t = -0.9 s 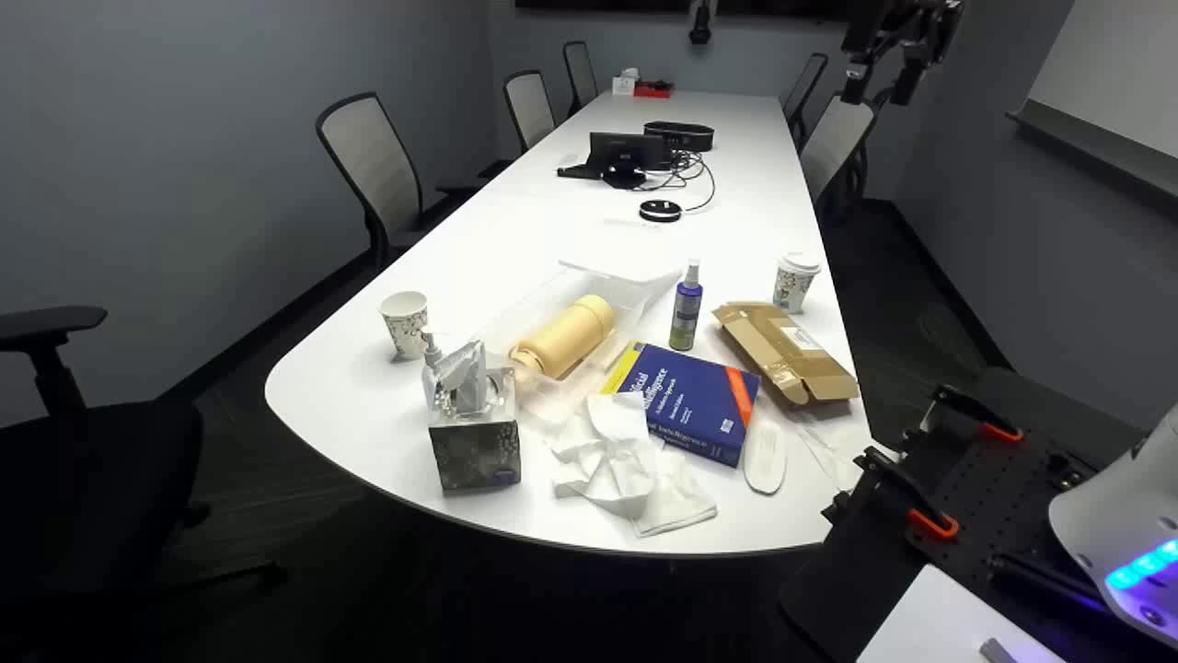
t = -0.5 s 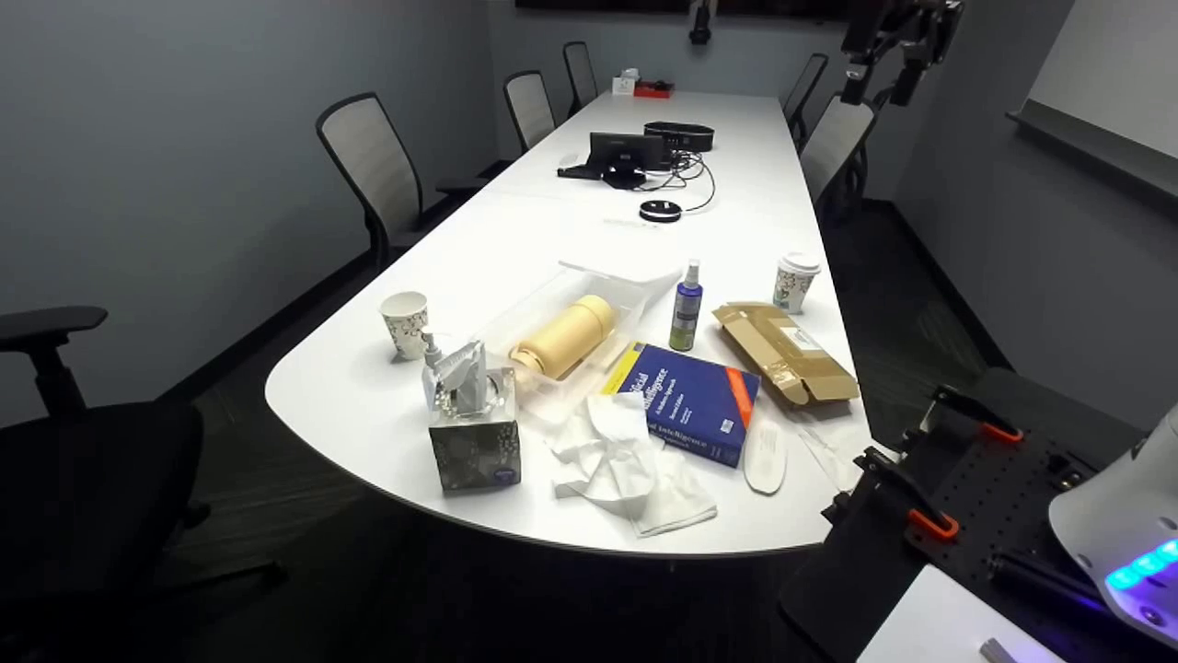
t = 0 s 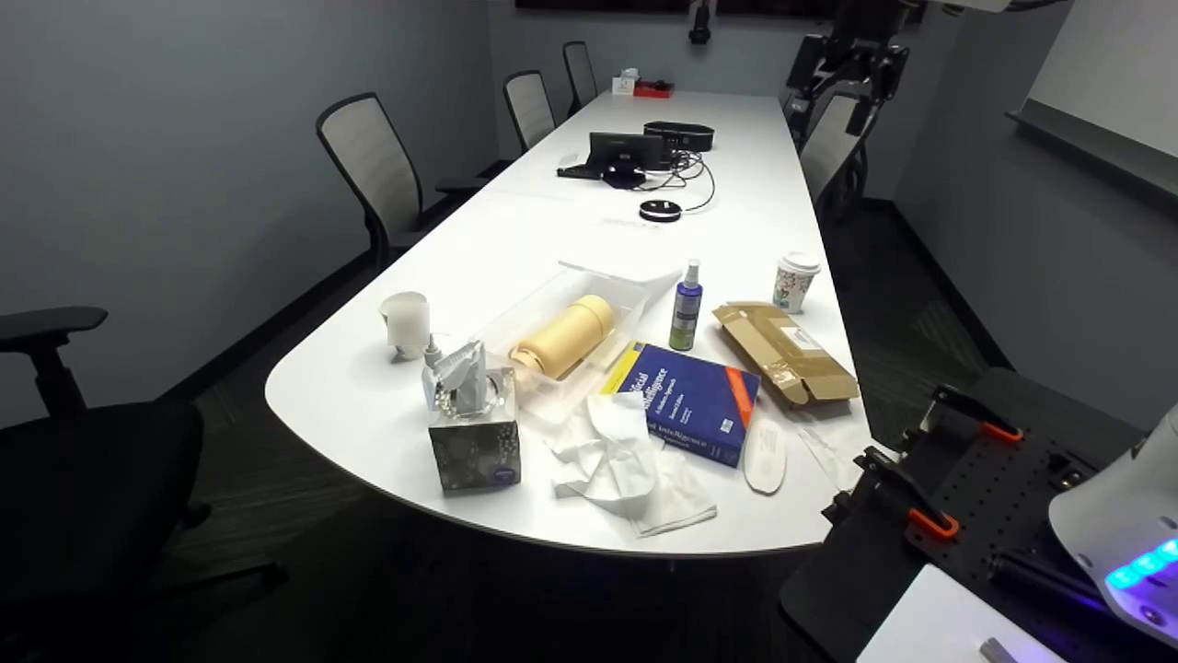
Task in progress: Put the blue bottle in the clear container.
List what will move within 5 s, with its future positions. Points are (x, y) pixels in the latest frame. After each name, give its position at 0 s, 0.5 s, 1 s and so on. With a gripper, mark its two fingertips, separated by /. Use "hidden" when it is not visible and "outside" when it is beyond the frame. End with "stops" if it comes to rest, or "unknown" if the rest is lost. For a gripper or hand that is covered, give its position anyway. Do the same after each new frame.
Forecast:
blue spray bottle: (687, 309) (687, 309) (687, 309) (687, 309) (687, 309) (687, 309) (687, 309) (686, 309) (683, 308) (648, 273) (614, 239)
gripper: (849, 133)/(799, 131) (761, 188)/(712, 187) (721, 239)/(673, 237) (716, 267)/(669, 265) (710, 279)/(665, 273) (714, 277)/(670, 271) (710, 280)/(668, 273) (697, 284)/(681, 282) (696, 282)/(681, 280) (691, 225)/(676, 224) (635, 187)/(617, 187)

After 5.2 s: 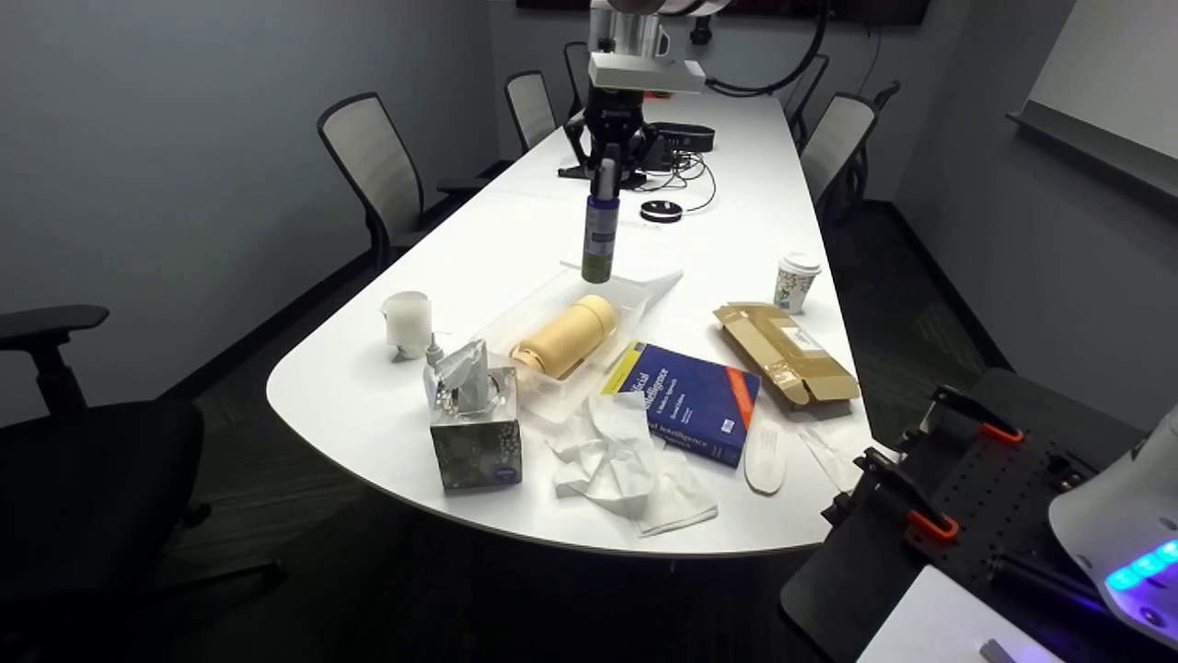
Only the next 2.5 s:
blue spray bottle: (600, 225) (581, 249) (577, 287) (573, 326) (569, 342) (566, 353)
gripper: (611, 193)/(593, 193) (590, 218)/(572, 219) (588, 257)/(572, 259) (585, 296)/(569, 299) (582, 324)/(561, 328) (578, 278)/(531, 282)

